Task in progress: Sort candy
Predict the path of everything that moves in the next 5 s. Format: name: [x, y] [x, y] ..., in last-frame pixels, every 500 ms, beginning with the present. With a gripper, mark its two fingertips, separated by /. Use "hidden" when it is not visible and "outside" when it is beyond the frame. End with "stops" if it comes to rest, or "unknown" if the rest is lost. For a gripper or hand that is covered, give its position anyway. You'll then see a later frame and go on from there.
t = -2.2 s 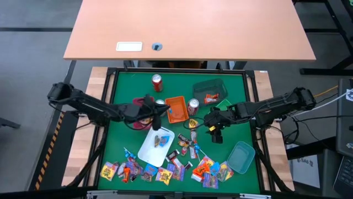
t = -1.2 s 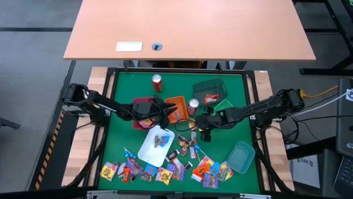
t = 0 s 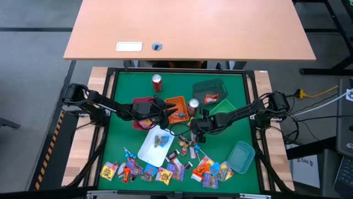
yellow candy packet: [193, 123] hidden hidden hidden hidden hidden hidden [147, 112] stops
robot's left gripper: [176, 106]/[178, 109] [177, 107]/[178, 111] [176, 111]/[177, 115] [172, 117]/[172, 121] [162, 128]/[162, 133] [155, 139]/[154, 143] stops
robot's right gripper: [196, 126]/[196, 126] [196, 127]/[196, 127] [197, 125]/[197, 124] [195, 123]/[196, 123] [190, 123]/[190, 122] [169, 124]/[169, 123] [152, 117]/[152, 116] [150, 114]/[150, 114] [149, 114]/[149, 113] [149, 116]/[149, 111] [153, 115]/[153, 109]

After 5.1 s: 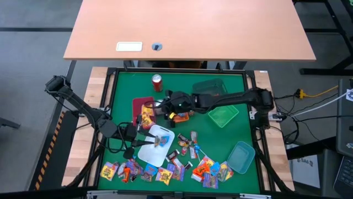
robot's left gripper: [155, 138]/[154, 143] [156, 137]/[155, 141] [157, 133]/[156, 138] [157, 133]/[156, 138] [157, 134]/[156, 138] [157, 134]/[156, 138] [157, 134]/[156, 139] [157, 134]/[156, 139] [157, 134]/[156, 139] [157, 133]/[157, 138] [160, 123]/[160, 128]
robot's right gripper: [157, 115]/[156, 108] [182, 125]/[180, 118] [210, 143]/[208, 136] [214, 153]/[213, 146] [210, 154]/[210, 148] [204, 154]/[205, 148] [201, 153]/[203, 147] [201, 153]/[202, 148] [202, 150]/[202, 150] [208, 137]/[208, 136] [226, 115]/[227, 115]

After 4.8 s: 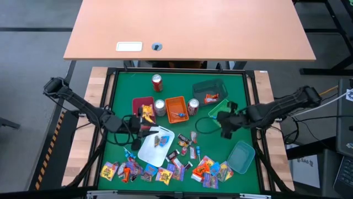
blue lollipop: hidden hidden [217, 103] [193, 105] [180, 109] [179, 110] [179, 113] [180, 117] stops
robot's left gripper: [159, 126]/[159, 131] [161, 118]/[161, 123] [162, 108]/[163, 113] [163, 108]/[164, 112] [155, 138]/[154, 142] [134, 158]/[134, 160] [132, 148]/[132, 151] [130, 150]/[130, 154] [129, 151]/[128, 155] [129, 153]/[129, 153] [126, 156]/[126, 156]
robot's right gripper: [219, 120]/[219, 120] [229, 112]/[229, 112] [223, 106]/[223, 106] [193, 107]/[193, 106] [183, 110]/[183, 110] [182, 112]/[182, 111] [181, 112]/[182, 109] [181, 112]/[182, 107] [181, 112]/[182, 107] [181, 112]/[182, 107] [177, 116]/[178, 111]

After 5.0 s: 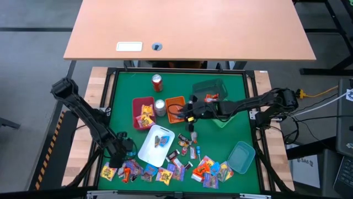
blue lollipop: [130, 153] [133, 152] [145, 132] [161, 110] [173, 103] [177, 104] hidden hidden hidden hidden hidden
robot's left gripper: [126, 156]/[126, 156] [126, 157]/[126, 157] [144, 142]/[144, 142] [162, 109]/[162, 109] [175, 106]/[175, 106] [177, 107]/[178, 110] stops
robot's right gripper: [177, 116]/[178, 111] [186, 117]/[186, 113] [204, 126]/[204, 121] [211, 128]/[211, 123] [211, 129]/[211, 124] [208, 131]/[208, 126] [208, 135]/[210, 130] [199, 137]/[208, 129] [194, 135]/[202, 128] [190, 136]/[199, 129] [190, 137]/[198, 130]

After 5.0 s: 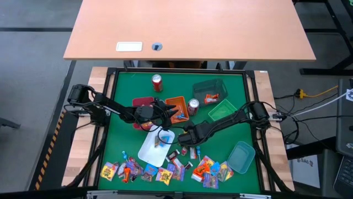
robot's left gripper: [177, 107]/[178, 111] [177, 107]/[178, 111] [177, 107]/[178, 111] [177, 110]/[179, 114] [176, 127]/[176, 131] [165, 156]/[164, 162] [145, 184]/[144, 186] [140, 187]/[139, 189] [136, 173]/[136, 175] [138, 157]/[138, 159] [138, 157]/[138, 159]
robot's right gripper: [190, 137]/[198, 130] [192, 137]/[197, 133] [198, 134]/[201, 131] [213, 123]/[214, 118] [219, 105]/[221, 101] [209, 97]/[211, 93] [214, 88]/[216, 84] stops

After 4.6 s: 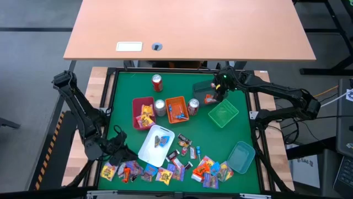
purple candy packet: [135, 167] [135, 167] [135, 167] [135, 167] [135, 168] [135, 168] [138, 170] [148, 164] [159, 148] [158, 146] [156, 146]
robot's left gripper: [138, 157]/[138, 159] [137, 159]/[137, 161] [134, 164]/[134, 168] [135, 164]/[134, 168] [136, 163]/[135, 168] [135, 166]/[135, 166] [135, 170]/[135, 170] [148, 160]/[148, 160] [156, 147]/[156, 147] [159, 139]/[160, 142] [160, 136]/[161, 139]
robot's right gripper: [213, 88]/[215, 84] [213, 89]/[216, 82] [213, 89]/[217, 81] [213, 89]/[217, 81] [213, 89]/[217, 81] [213, 89]/[217, 81] [213, 89]/[217, 81] [213, 89]/[217, 81] [219, 94]/[223, 86] [215, 107]/[218, 99] [217, 140]/[218, 130]

